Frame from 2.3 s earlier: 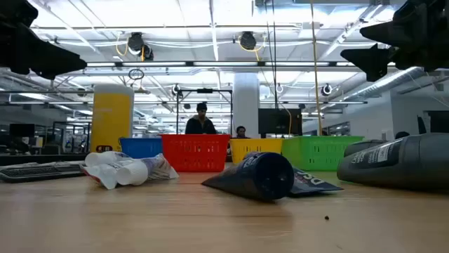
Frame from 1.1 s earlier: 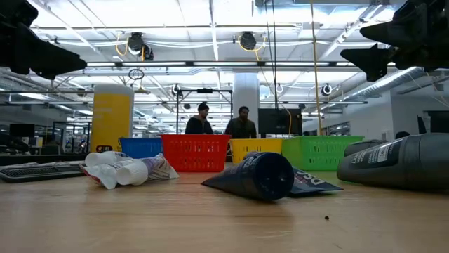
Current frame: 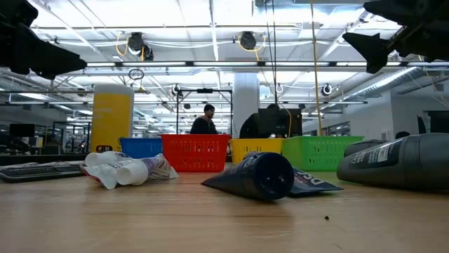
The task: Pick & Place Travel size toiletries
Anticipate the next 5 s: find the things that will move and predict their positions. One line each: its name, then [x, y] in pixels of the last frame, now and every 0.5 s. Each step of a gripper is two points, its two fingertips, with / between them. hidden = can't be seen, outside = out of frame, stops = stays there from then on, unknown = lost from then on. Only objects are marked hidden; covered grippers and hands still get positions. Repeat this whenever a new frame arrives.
small grey bottle: [391, 157] [391, 157] [391, 157] [391, 157] [391, 157] [391, 157] [392, 157] [394, 157] [399, 157] [375, 103] [353, 60]
robot's right gripper: [361, 30]/[343, 55] [328, 51]/[325, 64] outside/[302, 7] [348, 49]/[356, 67] [371, 125]/[379, 123] [368, 167]/[380, 158] [396, 205]/[406, 192] [395, 201]/[401, 192] [380, 180]/[386, 173] [340, 107]/[348, 110] [324, 62]/[331, 65]

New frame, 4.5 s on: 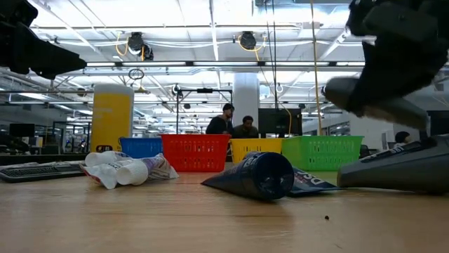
small grey bottle: [375, 103] [353, 60] [350, 36] [348, 11] [351, 5] [350, 6] [343, 20] [341, 27] [339, 31] [329, 41] [317, 68]
robot's right gripper: [340, 107]/[348, 110] [324, 62]/[331, 65] outside outside outside outside [329, 4]/[326, 18] [327, 12]/[325, 25] [327, 15]/[325, 29] [316, 38]/[322, 49] [302, 69]/[312, 77]

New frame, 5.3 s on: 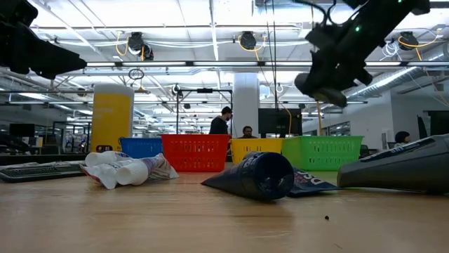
small grey bottle: [321, 90] [320, 106] [318, 120] [324, 136] [325, 153] stops
robot's right gripper: [303, 97]/[314, 103] [300, 106]/[312, 111] [298, 126]/[311, 129] [307, 138]/[320, 141] [301, 135]/[316, 138] [279, 86]/[288, 97] outside/[269, 15] outside/[298, 19] [436, 137]/[402, 146] [423, 203]/[396, 189] [437, 246]/[406, 218]

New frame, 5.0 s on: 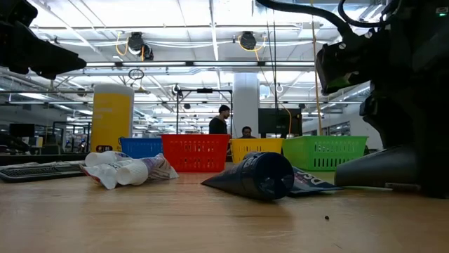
large grey Dove bottle: [401, 167] [396, 163] [366, 102] [342, 90] [321, 79] [322, 52] [318, 52] [320, 89] [325, 116] [326, 131] [327, 131]
robot's right gripper: [437, 246]/[406, 218] [413, 220]/[393, 204] [347, 116]/[343, 115] [318, 86]/[319, 94] [305, 85]/[310, 92] [307, 46]/[300, 65] [297, 51]/[297, 68] [304, 99]/[312, 109] [309, 133]/[321, 138] [311, 144]/[323, 147] [312, 145]/[324, 149]

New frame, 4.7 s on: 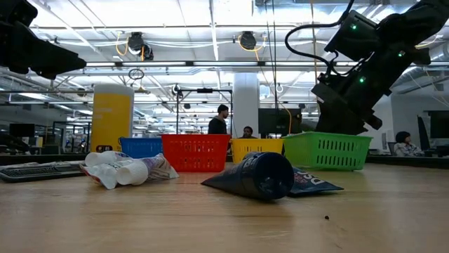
robot's right gripper: [313, 145]/[325, 149] [312, 143]/[323, 147] [305, 134]/[317, 139] [304, 124]/[318, 134] [290, 64]/[295, 83] outside outside outside outside [395, 9]/[395, 9] [378, 26]/[378, 27]

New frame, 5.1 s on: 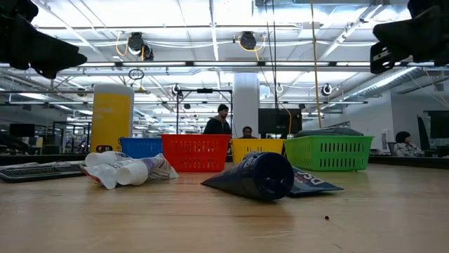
robot's left gripper: [88, 57]/[80, 49] [88, 57]/[80, 49] [88, 57]/[80, 49] [88, 55]/[80, 46] [88, 56]/[80, 46] [89, 57]/[82, 47] [78, 26]/[60, 9] [93, 30]/[77, 15] [104, 43]/[89, 25] [99, 62]/[91, 50] [78, 121]/[84, 118]
robot's right gripper: [373, 33]/[373, 33] [351, 55]/[351, 56] [352, 62]/[352, 62] [355, 70]/[355, 70] [351, 74]/[351, 74] stops

